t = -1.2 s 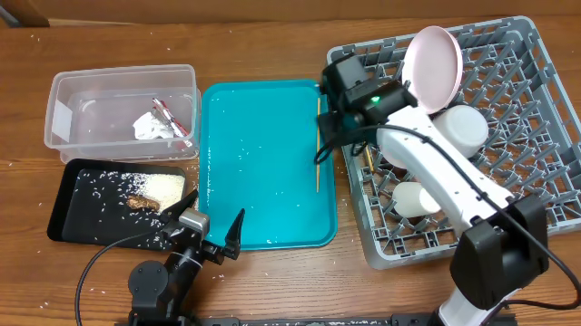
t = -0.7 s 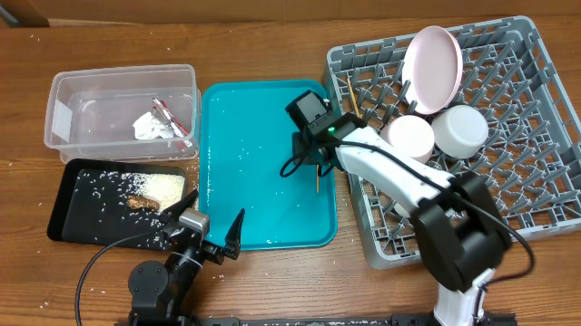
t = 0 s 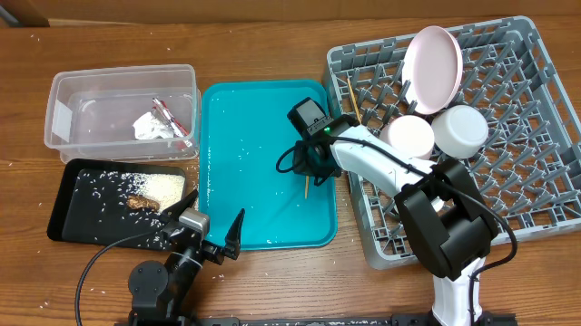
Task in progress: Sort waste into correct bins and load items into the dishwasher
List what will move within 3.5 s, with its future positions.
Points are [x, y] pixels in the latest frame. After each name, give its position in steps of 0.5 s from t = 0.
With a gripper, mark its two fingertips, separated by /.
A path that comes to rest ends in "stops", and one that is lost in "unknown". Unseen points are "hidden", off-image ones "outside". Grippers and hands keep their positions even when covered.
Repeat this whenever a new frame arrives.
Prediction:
wooden chopstick: [310, 151] [331, 82] [351, 109] [360, 124] stops
robot's right gripper: [312, 170]/[312, 170] [338, 109]/[338, 109] [350, 144]/[373, 139] [377, 153]/[430, 135] [436, 180]/[501, 168] [415, 174]/[467, 170] [414, 196]/[461, 196] [416, 190]/[463, 189]

